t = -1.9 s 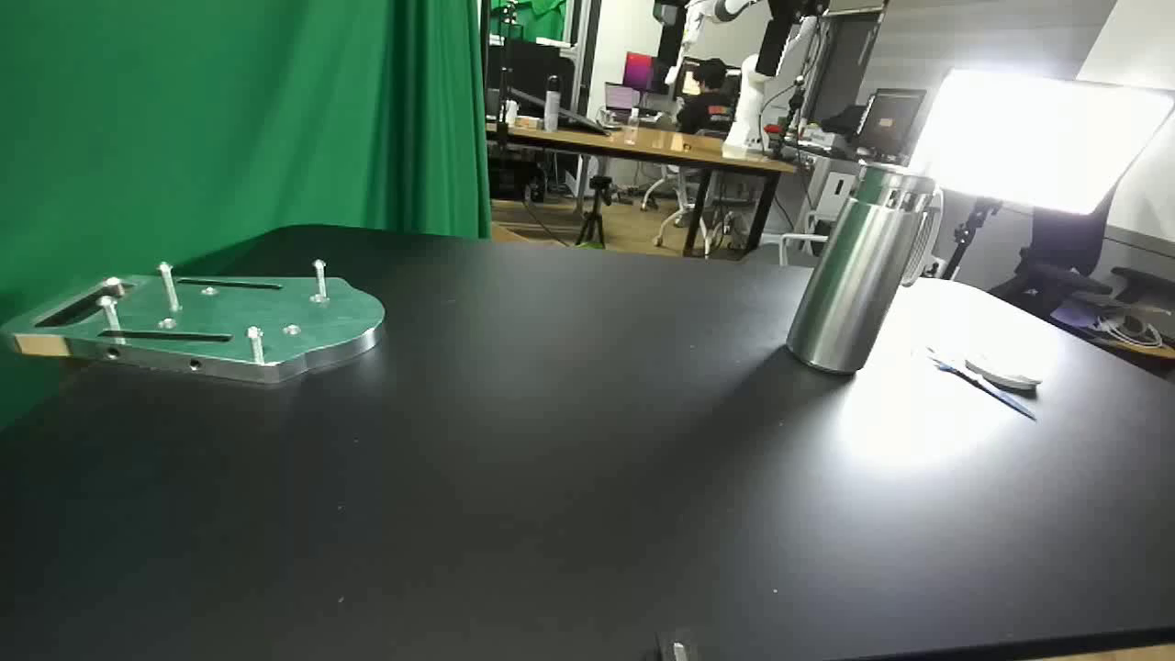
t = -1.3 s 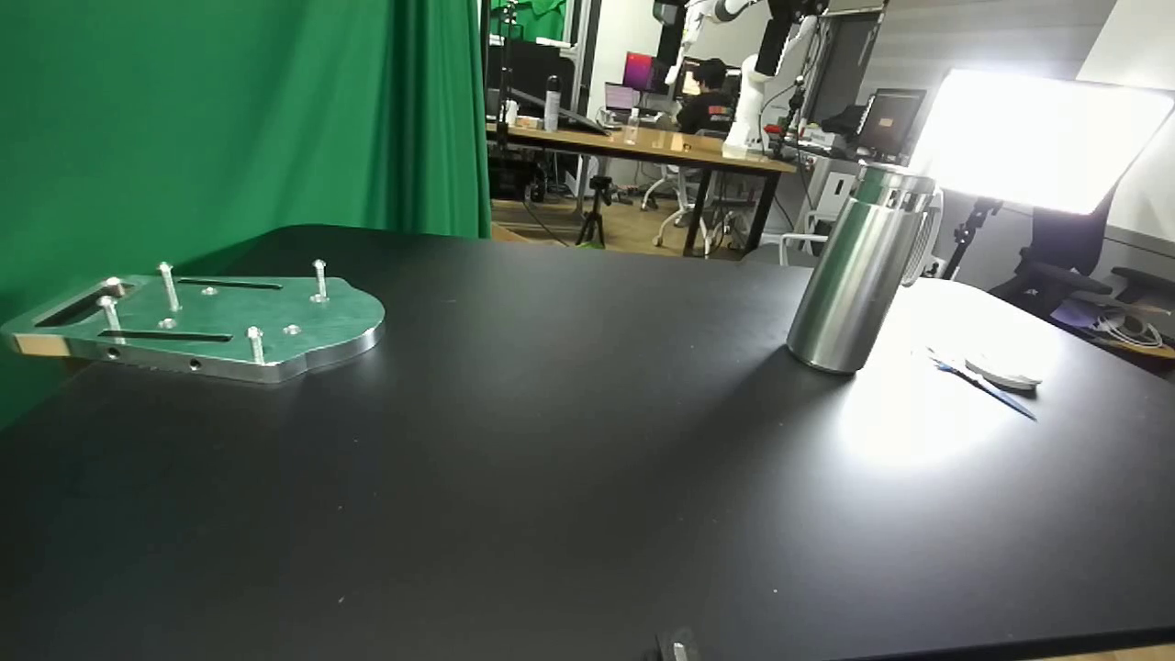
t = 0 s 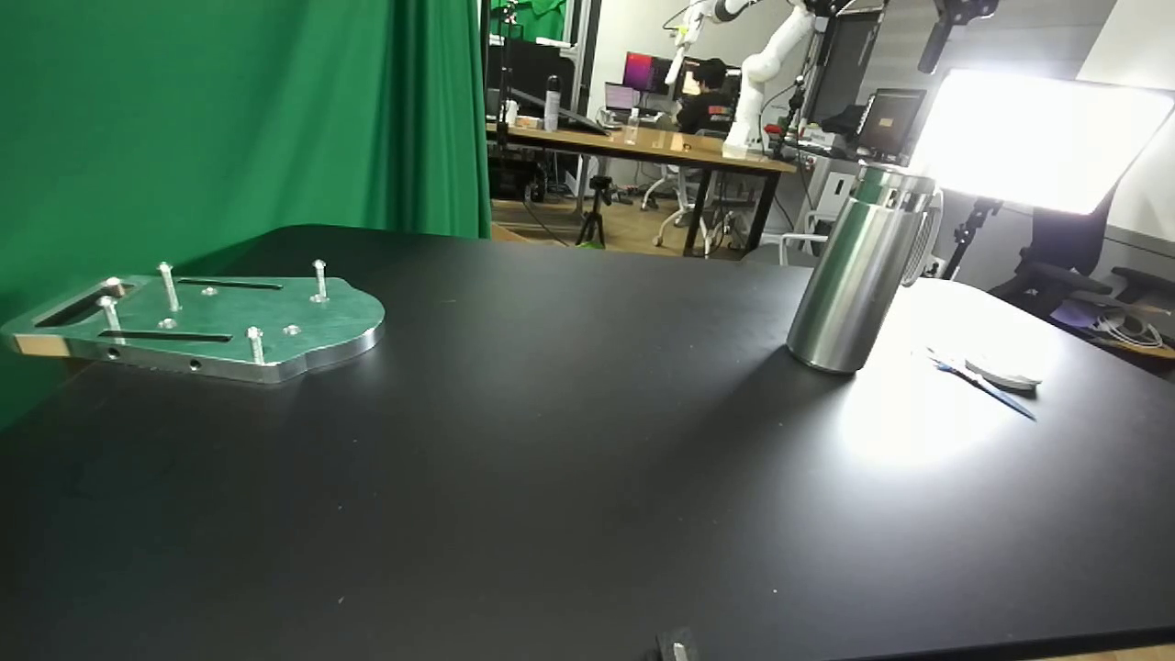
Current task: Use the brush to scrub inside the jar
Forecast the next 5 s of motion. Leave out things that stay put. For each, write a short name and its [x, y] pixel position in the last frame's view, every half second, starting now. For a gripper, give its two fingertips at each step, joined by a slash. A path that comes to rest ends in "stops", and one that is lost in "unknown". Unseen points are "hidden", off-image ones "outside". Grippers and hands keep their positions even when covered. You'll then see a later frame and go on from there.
white bottle brush: [894, 217] [894, 217] [894, 217] [894, 217] [894, 217] [894, 217] [894, 217] [894, 217] [891, 218] [888, 211] [886, 190]
gripper: [916, 69]/[820, 62] [974, 53]/[873, 46] [1011, 82]/[904, 72] [1049, 105]/[938, 93] [1026, 130]/[933, 105] [988, 138]/[937, 124] [1003, 128]/[925, 110] [974, 124]/[933, 116] [952, 132]/[938, 130] [954, 121]/[940, 118] [962, 60]/[949, 58]

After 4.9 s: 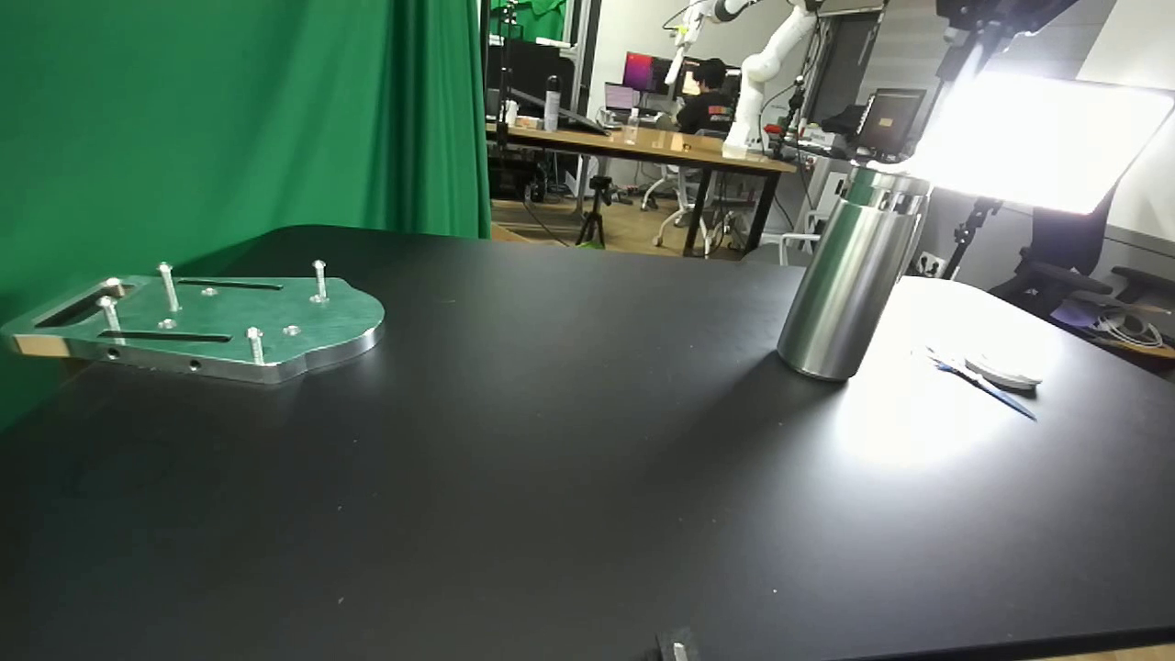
white bottle brush: [887, 195] [884, 178] [882, 162] [878, 211] [878, 220] [882, 172] [888, 116] [871, 178] [865, 216] [865, 212] [865, 203]
gripper: [960, 80]/[946, 78] outside [963, 19]/[949, 17] [935, 100]/[922, 99] [929, 123]/[916, 122] [952, 50]/[938, 49] outside [946, 57]/[934, 55] [917, 133]/[906, 131] [932, 80]/[920, 78] outside

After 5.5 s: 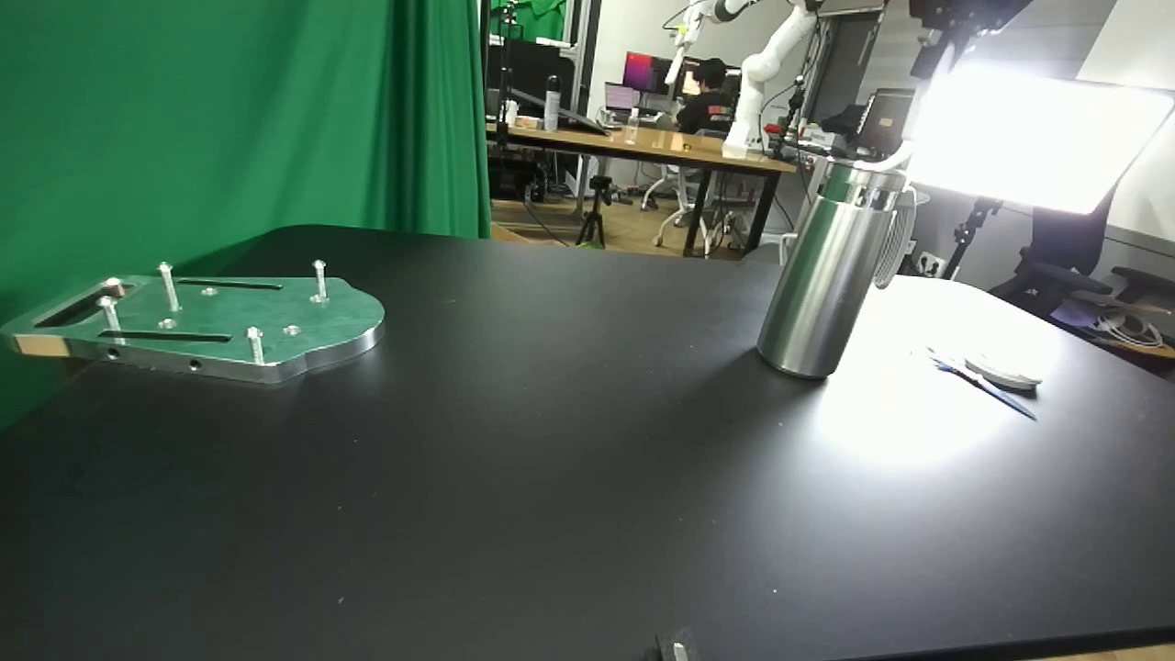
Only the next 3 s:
white bottle brush: [865, 193] [862, 212] [866, 173] [873, 105] [868, 127] [860, 172] [852, 217]
gripper: [933, 77]/[921, 75] [916, 131]/[905, 129] [925, 72]/[913, 71] outside [949, 13]/[936, 11] [916, 122]/[905, 120] [925, 128]/[899, 124]

